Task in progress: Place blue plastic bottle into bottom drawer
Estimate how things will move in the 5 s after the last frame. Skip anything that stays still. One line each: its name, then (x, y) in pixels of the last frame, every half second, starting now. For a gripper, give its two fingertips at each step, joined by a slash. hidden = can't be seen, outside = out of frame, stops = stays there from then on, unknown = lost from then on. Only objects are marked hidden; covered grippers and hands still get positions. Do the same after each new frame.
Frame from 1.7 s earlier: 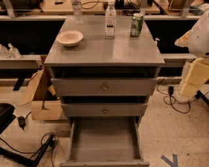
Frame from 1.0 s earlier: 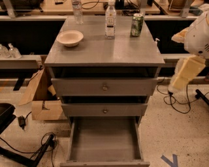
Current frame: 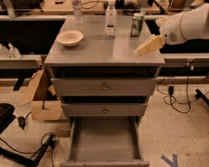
robot gripper with yellow fingers: (136, 53)/(156, 22) (130, 44)/(154, 15) (127, 39)/(152, 12) (124, 34)/(147, 11) (117, 26)/(137, 10) (111, 20)/(130, 7) (106, 18)/(122, 5) (102, 17)/(116, 5) (101, 18)/(114, 7) (101, 16)/(111, 8) (103, 14)/(107, 10)

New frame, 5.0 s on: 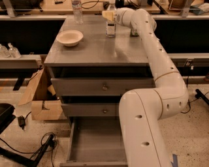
clear plastic bottle with white cap and label: (111, 19) (111, 19) (111, 19) (111, 17) (116, 10) (126, 3) (144, 1) (137, 15) (131, 30) (128, 39) (127, 44)
robot gripper with yellow fingers: (103, 14)/(107, 10) (104, 14)/(107, 10) (104, 14)/(107, 10) (104, 12)/(107, 9) outside outside outside (129, 9)/(134, 6) (120, 28)/(126, 20) (118, 38)/(123, 29) (117, 43)/(122, 35)

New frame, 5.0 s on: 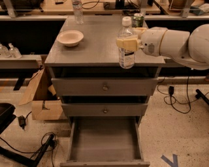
clear plastic bottle with white cap and label: (127, 44) (126, 69) (125, 95) (126, 110) (127, 116) (126, 119) (121, 125) (115, 133) (112, 136) (110, 137) (111, 134)
robot gripper with yellow fingers: (117, 43)/(122, 35) (118, 69)/(123, 60) (119, 96)/(124, 85) (120, 111)/(125, 100) (120, 117)/(126, 106) (120, 120)/(125, 109) (116, 126)/(121, 115) (111, 135)/(115, 125) (108, 138)/(112, 128) (107, 139)/(110, 130) (107, 136)/(111, 128)

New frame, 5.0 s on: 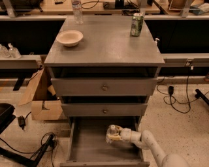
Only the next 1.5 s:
robot gripper with yellow fingers: (107, 136)/(111, 128) (107, 136)/(111, 128) (106, 136)/(110, 128) (107, 143)/(112, 122)

